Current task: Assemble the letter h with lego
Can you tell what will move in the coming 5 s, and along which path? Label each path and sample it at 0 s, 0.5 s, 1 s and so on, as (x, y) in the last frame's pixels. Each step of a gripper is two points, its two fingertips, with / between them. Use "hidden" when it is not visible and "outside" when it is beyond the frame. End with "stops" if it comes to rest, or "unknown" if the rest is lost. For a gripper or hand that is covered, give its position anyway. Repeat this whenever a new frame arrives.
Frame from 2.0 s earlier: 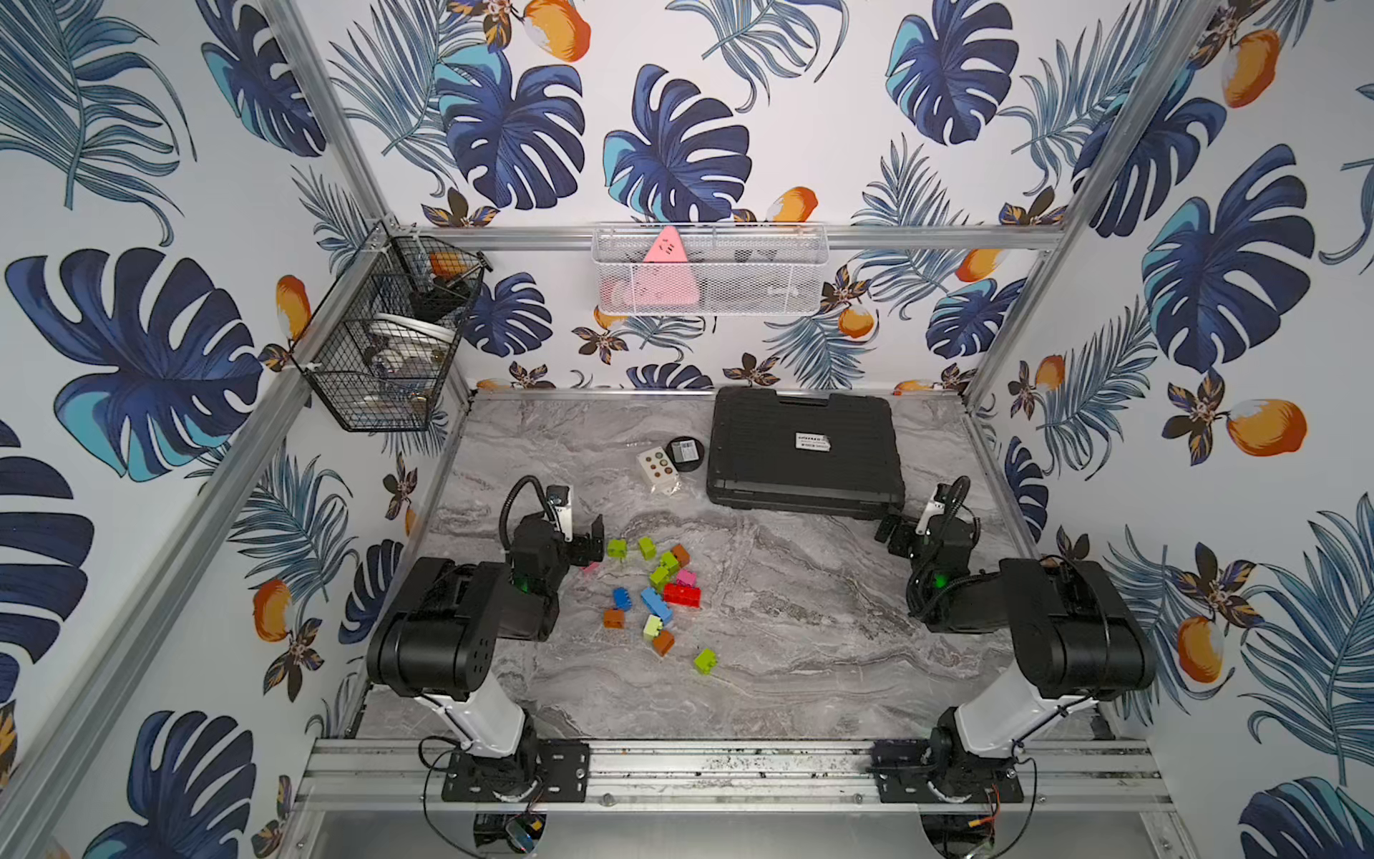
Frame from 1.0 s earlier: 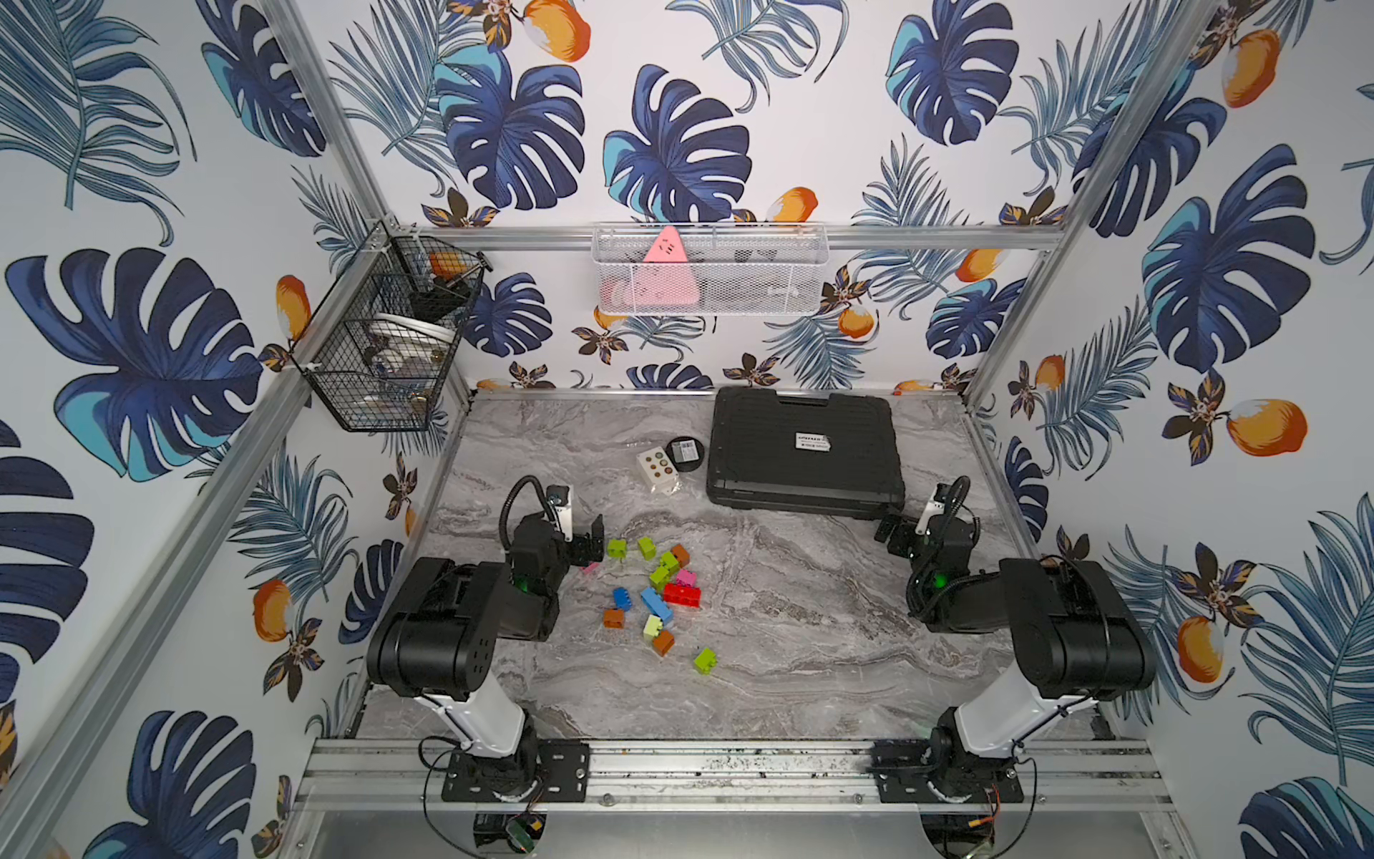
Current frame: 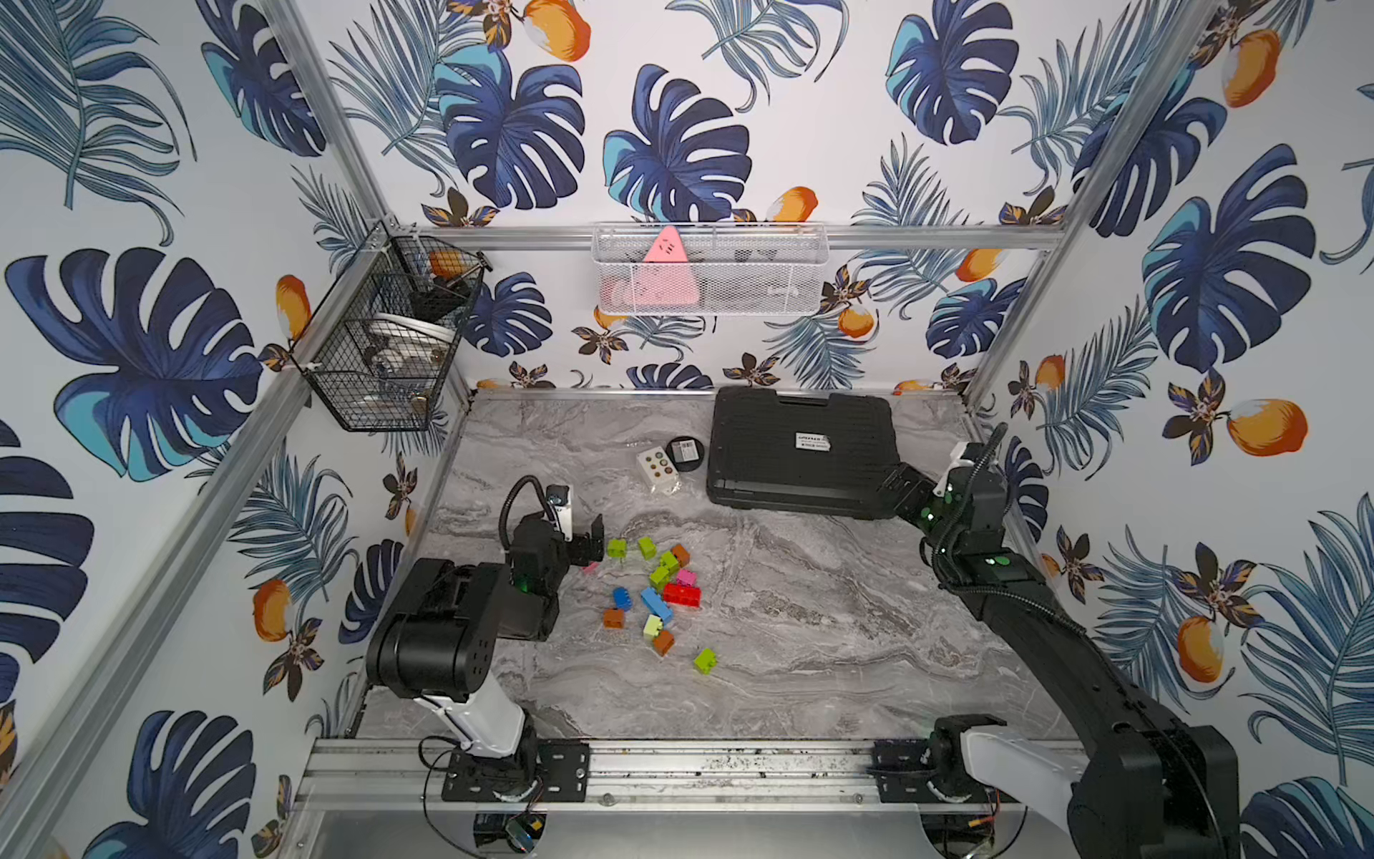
lime green square brick: (704, 661) (704, 661) (704, 661) (704, 661) (704, 661) (704, 661) (713, 618) hidden hidden (827, 614) (827, 614)
left gripper: (599, 518)/(563, 518) (623, 497)/(583, 496) (658, 532)/(627, 528) (629, 552)/(596, 541) (627, 571)/(595, 563) (635, 582)/(601, 576) (633, 593)/(599, 586) (633, 598)/(599, 593) (629, 607)/(595, 605) (627, 614)/(595, 615) (630, 616)/(600, 618)
right gripper: (882, 490)/(902, 464) (844, 527)/(869, 504) (765, 616)/(782, 592) (721, 685)/(738, 659) (700, 676)/(715, 649) (698, 672)/(711, 653) (704, 631)/(719, 614) (788, 615)/(809, 609) (815, 612)/(838, 610) (812, 595)/(846, 592) (817, 580)/(845, 571)

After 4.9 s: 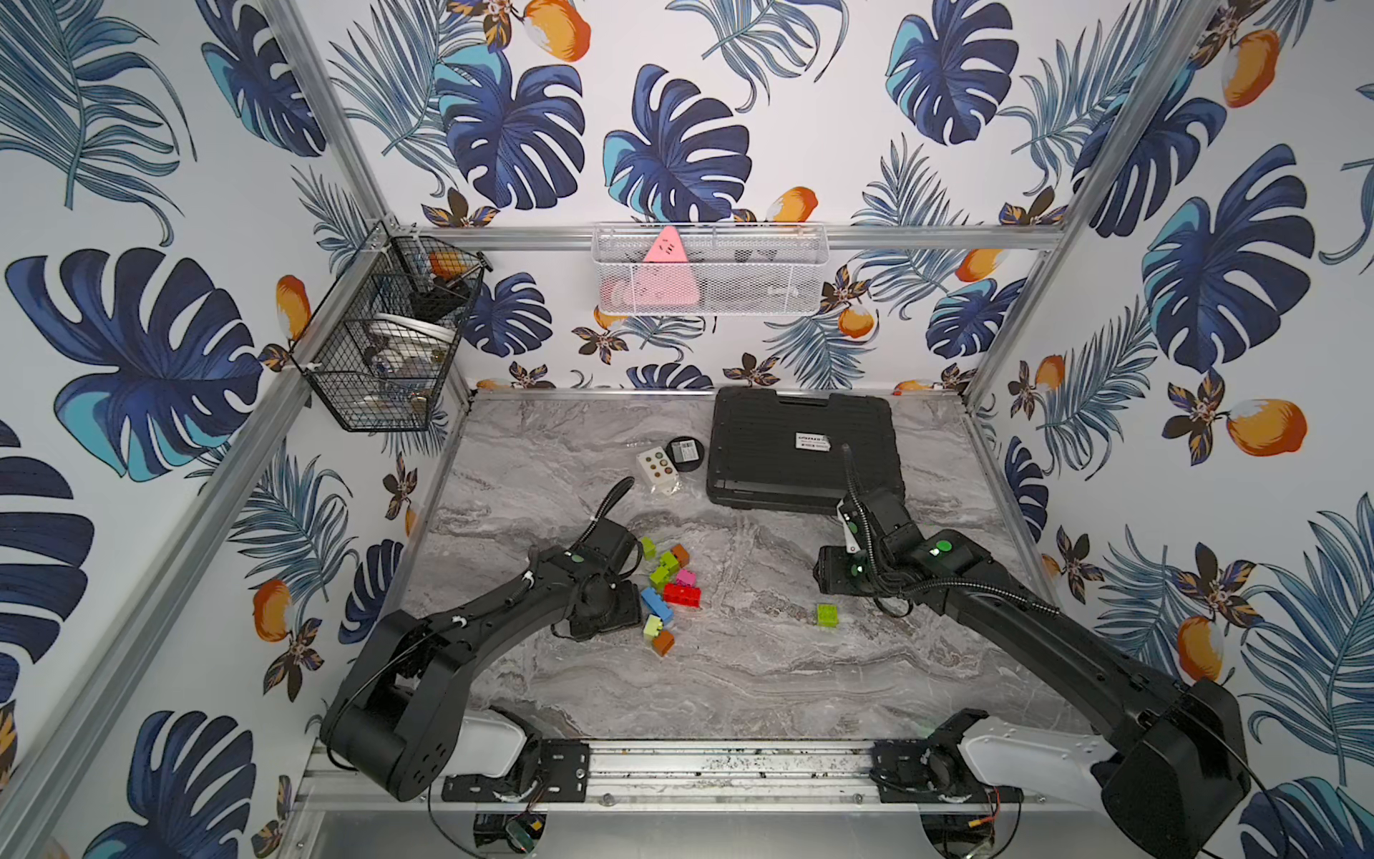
orange square brick: hidden hidden hidden hidden (715, 623) (728, 647) (732, 651) (765, 613) (832, 598) (835, 606) (831, 612)
left gripper: (631, 616)/(599, 618) (626, 616)/(605, 618) (642, 612)/(623, 610) (659, 608)/(642, 602) (719, 624)/(705, 612) (739, 651)/(730, 637) (741, 655)/(732, 640) (746, 644)/(715, 636) (716, 624)/(679, 619) (708, 616)/(672, 612) (708, 614)/(672, 612)
right gripper: (818, 580)/(846, 571) (812, 578)/(838, 567) (789, 576)/(814, 566) (765, 574)/(791, 565) (734, 572)/(758, 582) (728, 610)/(750, 623) (724, 639)/(742, 650) (757, 605)/(776, 614) (822, 594)/(843, 597) (824, 602)/(846, 604) (822, 606)/(844, 610)

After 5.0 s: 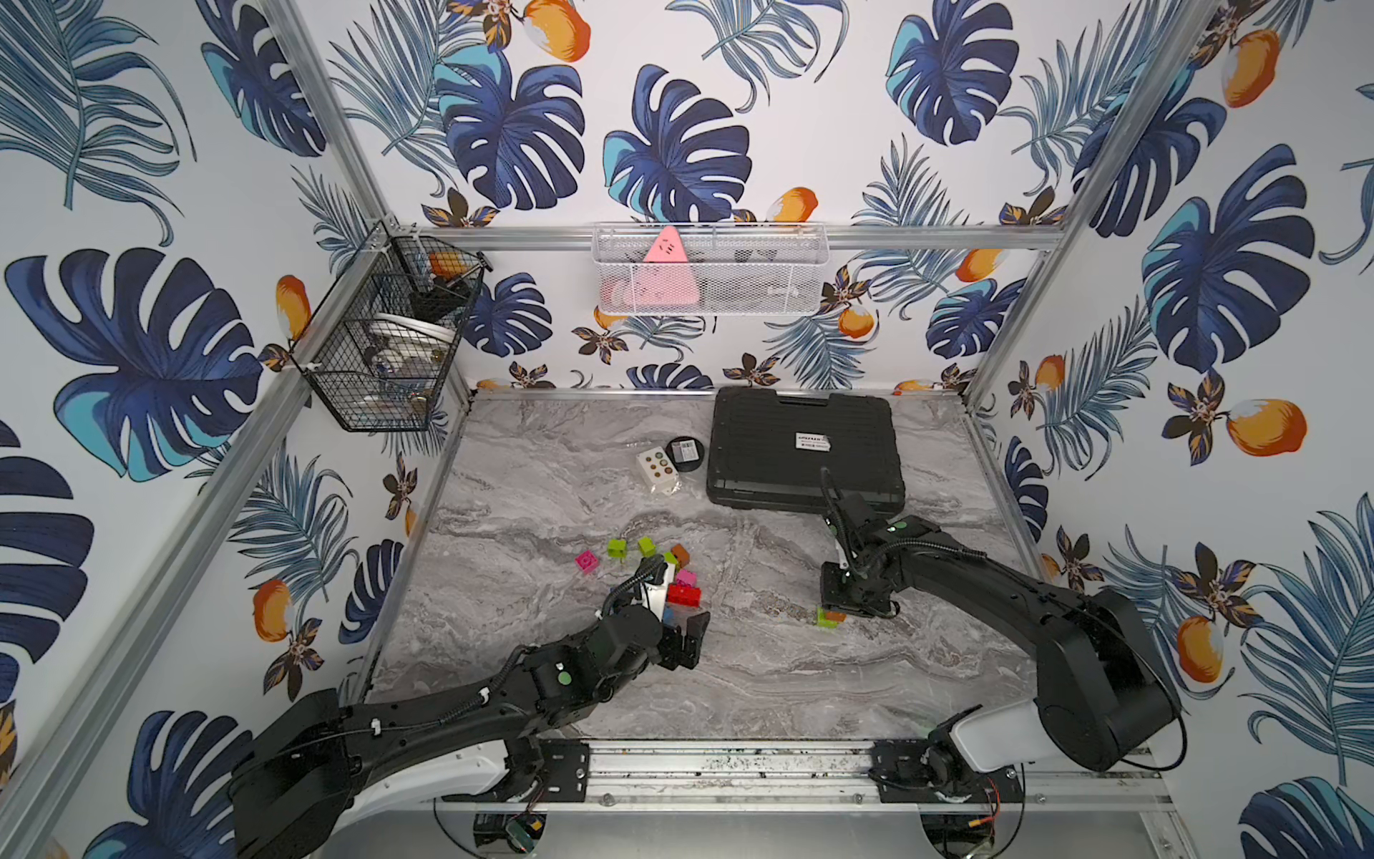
lime green square brick: (827, 614) (827, 614) (827, 614) (827, 614) (817, 586) (811, 571) stops
orange square brick: (831, 612) (829, 614) (827, 614) (827, 614) (817, 583) (811, 567) stops
left gripper: (708, 614)/(672, 612) (708, 614)/(672, 612) (708, 614)/(672, 612) (696, 613)/(659, 614) (686, 612)/(649, 614) (681, 619)/(645, 618) (683, 636)/(648, 628) (681, 647)/(650, 633) (675, 649)/(654, 635) (695, 652)/(675, 641) (703, 652)/(684, 641)
right gripper: (822, 606)/(844, 610) (820, 608)/(842, 612) (818, 612)/(839, 614) (816, 612)/(838, 614) (806, 582)/(827, 584) (802, 553)/(832, 556) (812, 550)/(843, 554) (814, 554)/(844, 558) (816, 560)/(844, 564) (814, 566)/(840, 570) (806, 574)/(832, 579)

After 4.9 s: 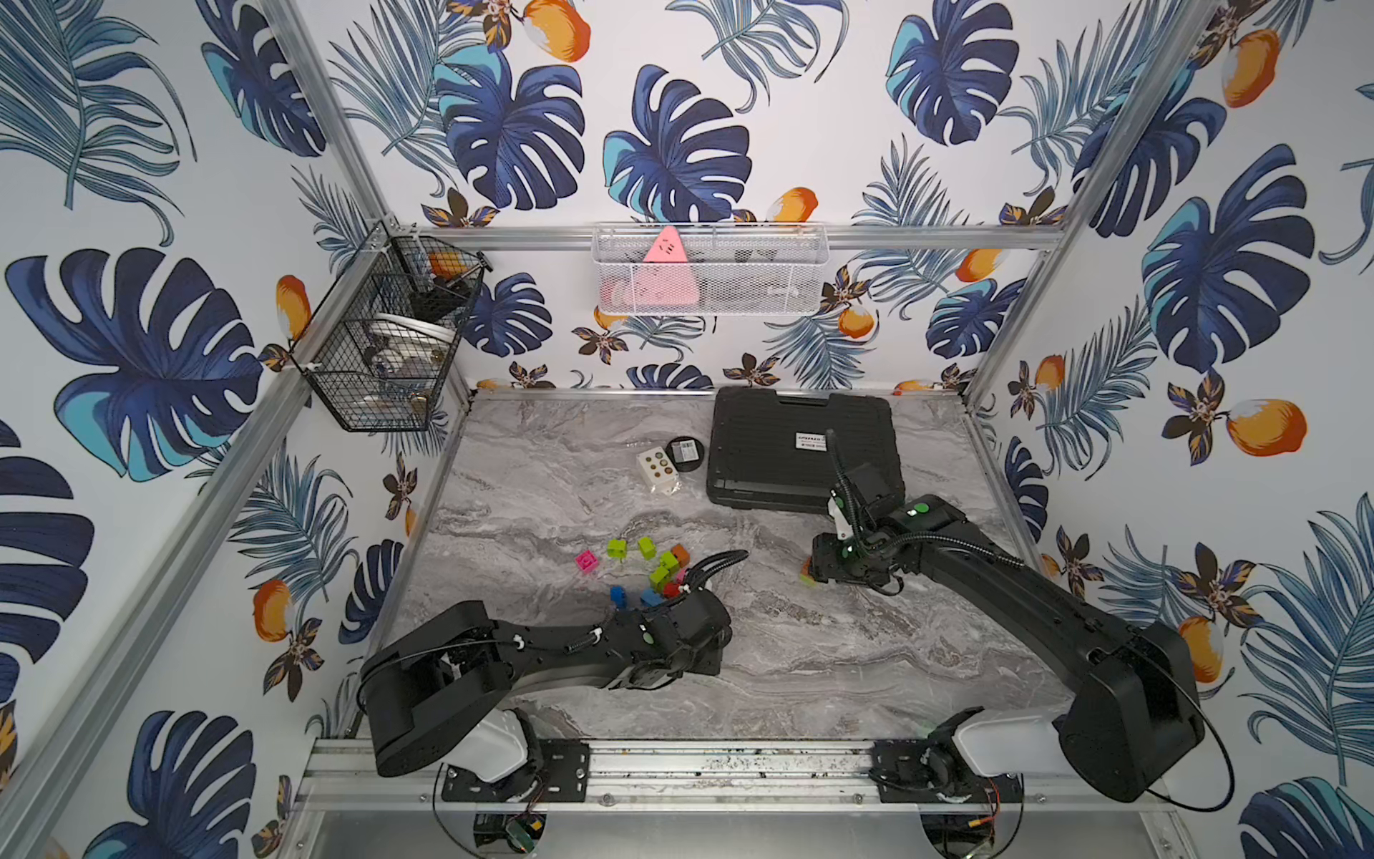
orange square brick: hidden hidden hidden (737, 661) (749, 650) (762, 638) (767, 603) (771, 582) stops
left gripper: (700, 651)/(681, 640) (716, 657)/(700, 645) (732, 663)/(719, 649) (748, 668)/(734, 653) (761, 669)/(734, 656) (775, 670)/(734, 659) (724, 642)/(685, 638) (701, 629)/(663, 626) (694, 642)/(663, 629) (679, 643)/(660, 631) (719, 656)/(708, 641)
right gripper: (809, 571)/(835, 576) (793, 584)/(820, 591) (777, 596)/(804, 606) (763, 608)/(790, 620) (757, 618)/(782, 629) (751, 629)/(773, 638) (757, 600)/(778, 604) (767, 573)/(794, 578) (797, 573)/(823, 579) (801, 573)/(827, 580) (777, 592)/(804, 603)

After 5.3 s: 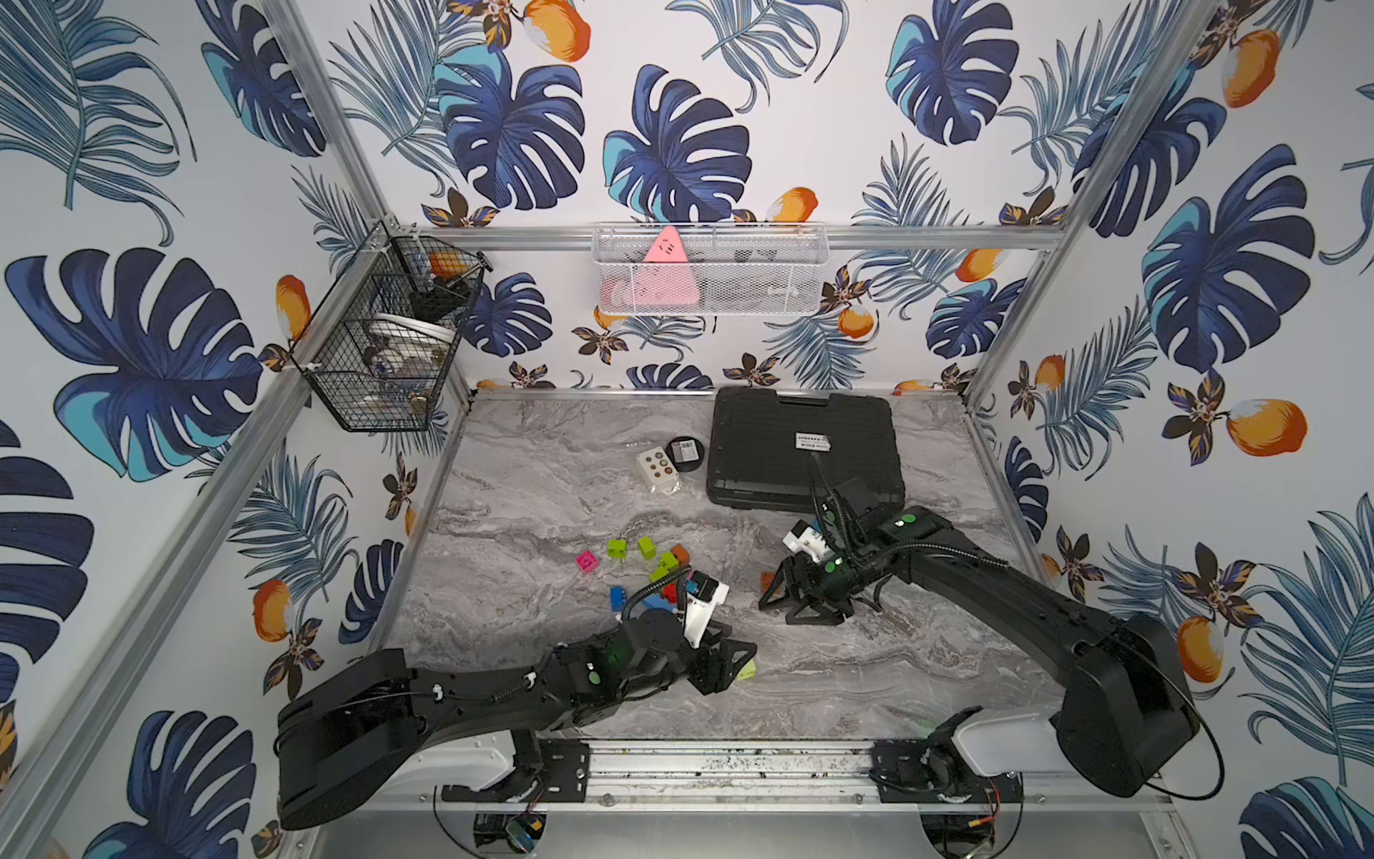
left gripper: (751, 666)/(745, 649) (706, 647)/(689, 632) (660, 628)/(632, 615) (640, 621)/(608, 608) stops
right gripper: (760, 606)/(788, 621) (747, 633)/(773, 640) (735, 661)/(758, 660) (730, 660)/(751, 656) (740, 649)/(760, 644) (753, 654)/(773, 649) (746, 640)/(768, 638) (754, 614)/(775, 614) (764, 576)/(786, 578) stops

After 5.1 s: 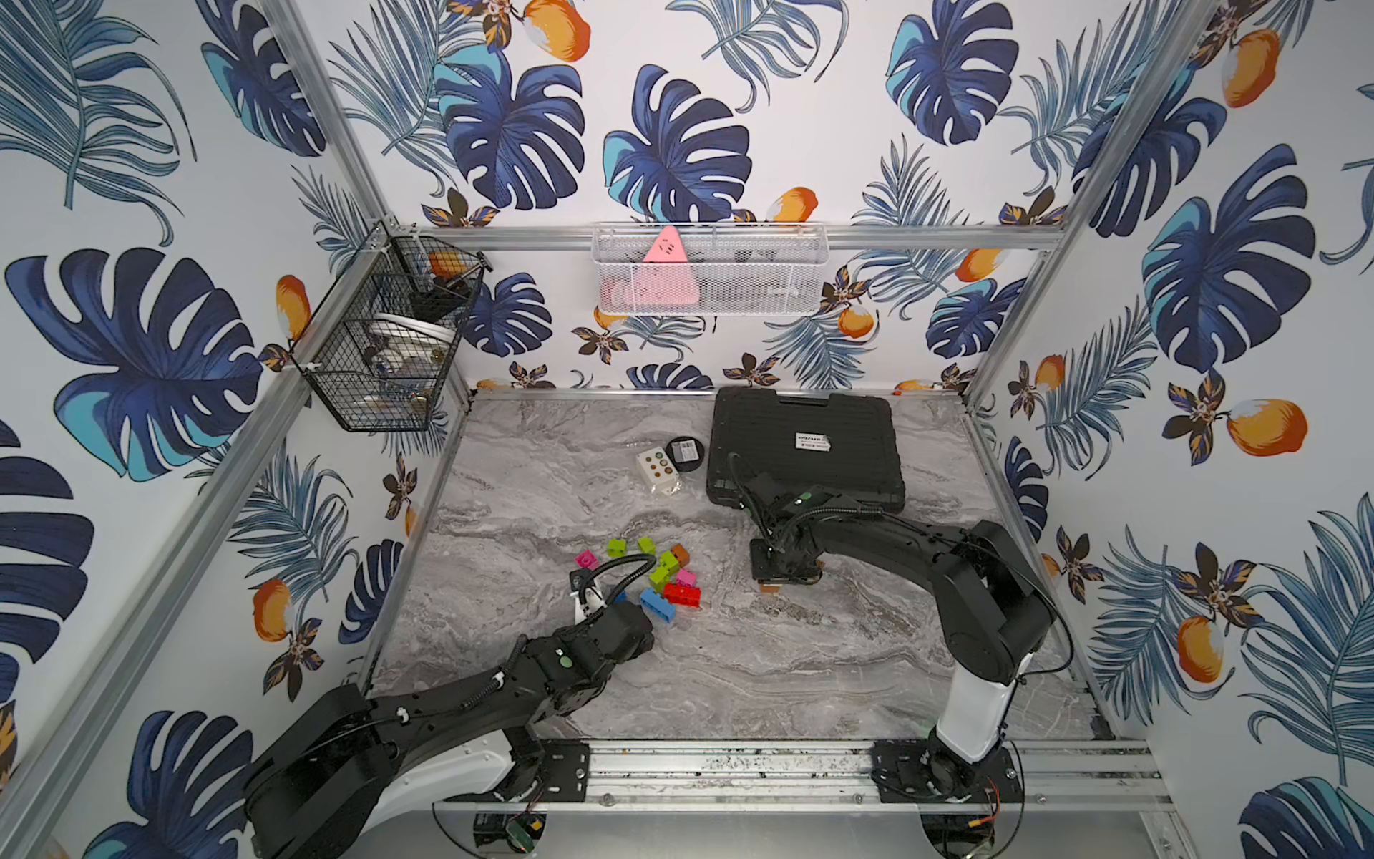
small blue square brick: (618, 597) (618, 597) (618, 597) (618, 597) (618, 597) (618, 597) hidden hidden hidden hidden (756, 636)
left gripper: (644, 621)/(612, 608) (644, 621)/(612, 608) (645, 621)/(613, 608) (646, 621)/(614, 608) (646, 621)/(614, 608) (649, 618)/(617, 605) (648, 612)/(619, 600) (638, 607)/(614, 596) (632, 601)/(613, 591) (686, 612)/(673, 599) (751, 631)/(745, 616)
right gripper: (760, 578)/(781, 580) (756, 578)/(777, 580) (754, 579)/(777, 580) (754, 580)/(778, 580) (759, 575)/(783, 575) (765, 560)/(793, 561) (770, 552)/(803, 554) (779, 558)/(809, 560) (786, 564)/(814, 566) (777, 592)/(804, 589) (766, 625)/(790, 616)

